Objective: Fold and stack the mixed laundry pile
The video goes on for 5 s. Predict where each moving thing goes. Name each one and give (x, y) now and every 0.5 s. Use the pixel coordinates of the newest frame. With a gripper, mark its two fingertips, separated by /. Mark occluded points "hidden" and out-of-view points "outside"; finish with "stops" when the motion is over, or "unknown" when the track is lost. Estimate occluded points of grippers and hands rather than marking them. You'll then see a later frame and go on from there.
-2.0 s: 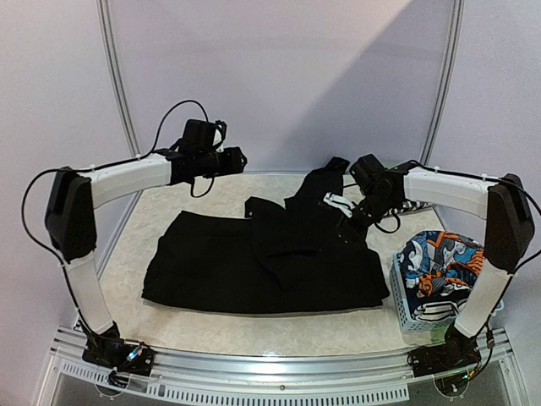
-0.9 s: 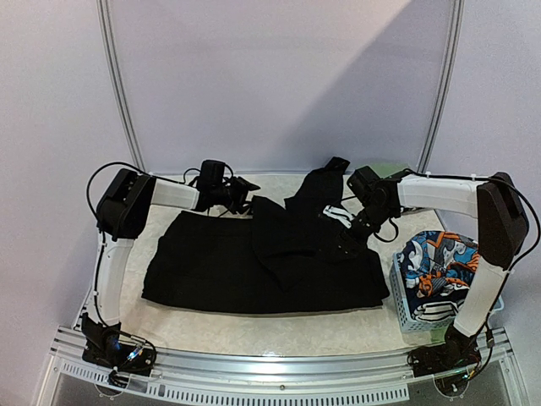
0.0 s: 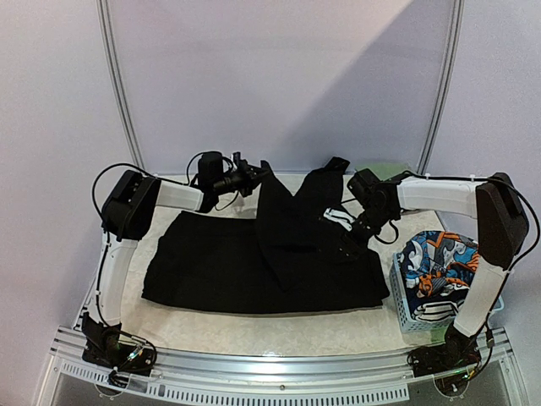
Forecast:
robot's left gripper: (269, 172)/(269, 171) (280, 166)/(280, 166) (292, 185)/(292, 185) (289, 200)/(289, 201) (284, 203)/(285, 204) (272, 203)/(279, 215) (309, 213)/(318, 235) (296, 234)/(305, 256) (300, 239)/(310, 260) (294, 239)/(306, 258) (292, 246)/(296, 252)
robot's right gripper: (332, 261)/(337, 250) (332, 181)/(339, 167) (315, 198)/(312, 176) (309, 204)/(308, 184) (309, 209)/(306, 197) (314, 225)/(313, 212) (356, 213)/(365, 202) (380, 203)/(393, 197) stops

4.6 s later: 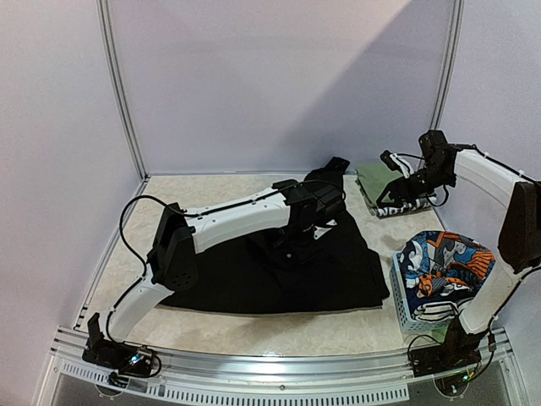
black long-sleeved shirt: (273, 254) (273, 254) (273, 252) (272, 248) (273, 245) stops
robot's left gripper: (294, 241)/(306, 259) (292, 247)/(294, 249) (273, 186)/(274, 186) (271, 155)/(271, 155) (286, 130)/(286, 130) (297, 129)/(297, 129) (290, 123)/(290, 123) (266, 126)/(266, 126) (260, 126)/(260, 127) (254, 126)/(254, 127) (249, 134)/(249, 135)
robot's right gripper: (378, 203)/(390, 197) (378, 203)/(390, 197) (376, 205)/(385, 200) (339, 247)/(343, 237) (336, 264)/(340, 253) (344, 259)/(350, 245) (332, 266)/(339, 257) (329, 267)/(339, 260) (326, 234)/(333, 225) (327, 238)/(329, 234) (332, 217)/(334, 214)

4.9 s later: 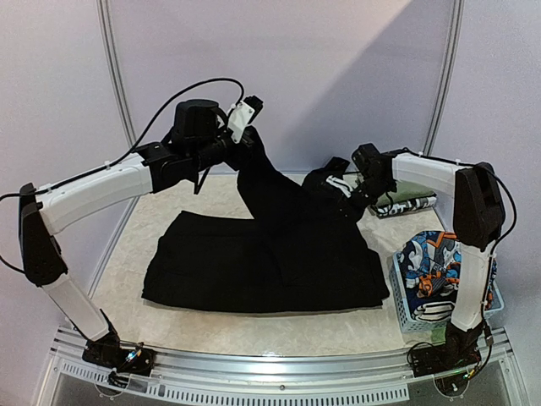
robot's left gripper: (249, 135)/(249, 135) (258, 125)/(258, 125) (266, 137)/(266, 137) (269, 211)/(269, 211) (242, 236)/(242, 236) (220, 242)/(220, 243) (209, 249)/(210, 260) (162, 276)/(181, 272) (171, 295)/(184, 280) (182, 297)/(193, 283) (190, 291)/(194, 285)
robot's right gripper: (332, 222)/(332, 222) (328, 229)/(332, 221) (343, 237)/(345, 228) (349, 232)/(351, 222) (331, 243)/(334, 233) (320, 254)/(322, 243) (315, 264)/(316, 254) stops

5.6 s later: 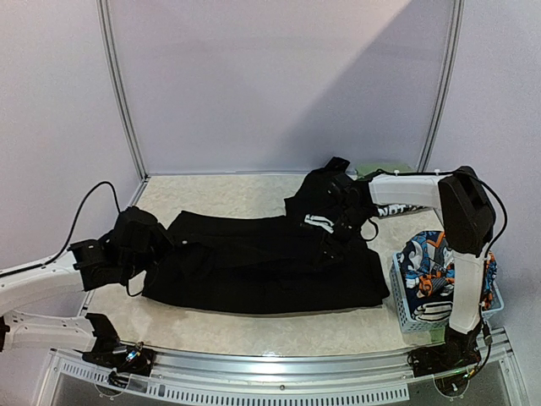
robot's left gripper: (172, 239)/(172, 239) (175, 246)/(175, 246) (164, 239)/(170, 236) (154, 240)/(169, 236) (168, 271)/(182, 269) (174, 252)/(174, 252) (165, 277)/(165, 277) (152, 255)/(167, 255) (173, 198)/(191, 196) (167, 199)/(184, 194) (163, 203)/(178, 196)
robot's right gripper: (316, 267)/(318, 257) (317, 268)/(320, 258) (322, 270)/(325, 258) (325, 262)/(329, 249) (325, 260)/(329, 247) (328, 266)/(331, 254) (328, 269)/(331, 257) (328, 261)/(332, 250) (337, 181)/(348, 177) (342, 212)/(354, 209) (339, 212)/(348, 210)

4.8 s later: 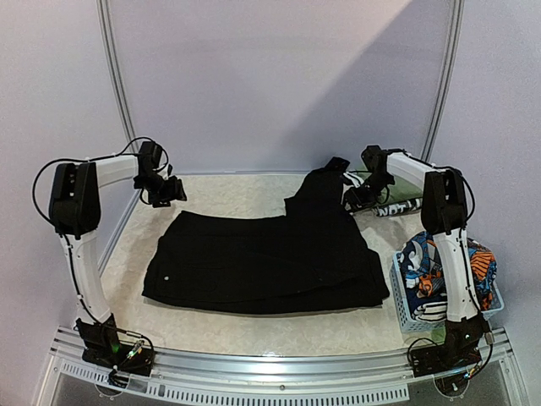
black long-sleeved shirt: (272, 254) (274, 253) (277, 252) (277, 251) (276, 250) (274, 246) (272, 243) (271, 241) (270, 240) (270, 242) (270, 246)
robot's left gripper: (170, 204)/(185, 199) (163, 203)/(177, 196) (170, 210)/(185, 202) (186, 206)/(195, 202) (191, 208)/(196, 205) (195, 208)/(195, 208) (194, 193)/(194, 192) (190, 185)/(190, 185) (184, 190)/(185, 190) (180, 201)/(180, 201) (176, 206)/(176, 206)
robot's right gripper: (342, 213)/(353, 211) (341, 212)/(342, 212) (349, 211)/(349, 211) (347, 211)/(347, 211) (347, 211)/(347, 211) (347, 211)/(347, 211) (346, 206)/(347, 206) (349, 199)/(349, 199) (351, 204)/(351, 204) (351, 210)/(352, 210) (351, 225)/(351, 225)

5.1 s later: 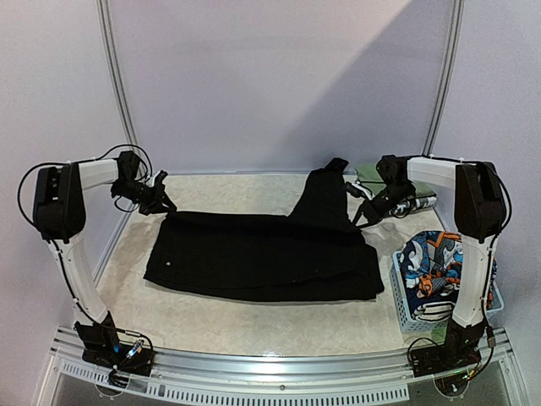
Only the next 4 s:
robot's left gripper: (175, 209)/(175, 209) (173, 218)/(173, 218) (171, 225)/(171, 225) (169, 234)/(170, 233) (143, 212)/(158, 208) (161, 180)/(188, 178) (203, 187)/(230, 186) (217, 192)/(243, 192) (214, 194)/(240, 194)
robot's right gripper: (352, 228)/(352, 228) (356, 234)/(356, 234) (354, 247)/(354, 247) (356, 250)/(357, 249) (354, 242)/(359, 238) (342, 184)/(355, 181) (333, 194)/(350, 197) (326, 188)/(335, 192) (324, 193)/(324, 193)

